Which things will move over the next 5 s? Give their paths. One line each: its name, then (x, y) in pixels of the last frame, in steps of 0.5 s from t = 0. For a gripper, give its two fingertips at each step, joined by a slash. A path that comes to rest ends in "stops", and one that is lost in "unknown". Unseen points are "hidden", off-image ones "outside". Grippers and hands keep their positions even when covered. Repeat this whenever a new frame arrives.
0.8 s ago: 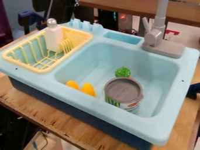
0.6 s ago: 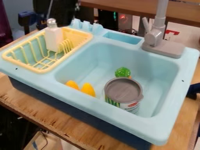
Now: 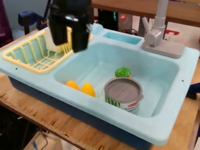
yellow toy banana: (88, 92) (88, 92) (88, 92) (88, 92) (88, 92) (88, 92) (86, 91) (82, 80) (73, 60) (64, 41) (60, 33)
black robot gripper: (61, 44)/(80, 51) (67, 54)/(87, 65) (71, 64)/(90, 77) (74, 72)/(91, 86) (76, 79)/(93, 93) (78, 83)/(94, 95) (80, 86)/(90, 93) (77, 73)/(87, 78) (67, 54)/(77, 58) (58, 34)/(68, 38) (54, 27)/(63, 31)

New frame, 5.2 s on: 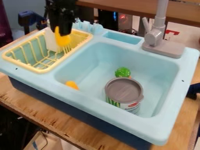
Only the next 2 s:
yellow toy banana: (62, 38) (70, 43) (71, 46) stops
black robot gripper: (56, 31)/(65, 35) (65, 37)/(73, 41) (66, 40)/(74, 44) (66, 38)/(75, 43) (63, 29)/(77, 35)

